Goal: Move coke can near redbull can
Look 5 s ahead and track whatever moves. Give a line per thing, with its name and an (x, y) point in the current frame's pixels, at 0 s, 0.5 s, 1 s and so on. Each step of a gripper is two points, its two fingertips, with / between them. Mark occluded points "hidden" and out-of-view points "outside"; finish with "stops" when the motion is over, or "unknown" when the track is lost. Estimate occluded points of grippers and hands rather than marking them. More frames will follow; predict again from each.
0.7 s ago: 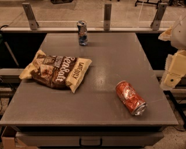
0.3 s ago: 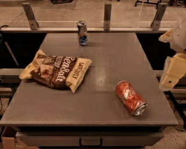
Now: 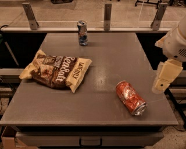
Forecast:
red coke can: (131, 98) (131, 98) (131, 98) (131, 98) (131, 96) (131, 93) (136, 83) (146, 70) (149, 62) (142, 56) (125, 44)
robot gripper: (156, 92)/(155, 45) (146, 91)/(147, 46) (138, 97)/(142, 55) (130, 107)/(139, 69) (127, 109)/(137, 82) (126, 106)/(136, 90) (133, 95)/(141, 80) (143, 80)/(150, 66) (146, 73)/(153, 57) (139, 66)/(146, 51) (123, 54)/(129, 39)

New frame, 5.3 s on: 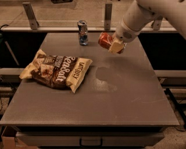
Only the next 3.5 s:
red coke can: (112, 43) (102, 42) (97, 45) (94, 48) (92, 50) stops
robot gripper: (111, 52)/(116, 38) (102, 51)/(106, 38) (97, 53)/(101, 40) (93, 56)/(98, 41) (89, 60)/(96, 37) (99, 52)/(106, 28) (108, 45)/(116, 18) (115, 40)/(123, 12)

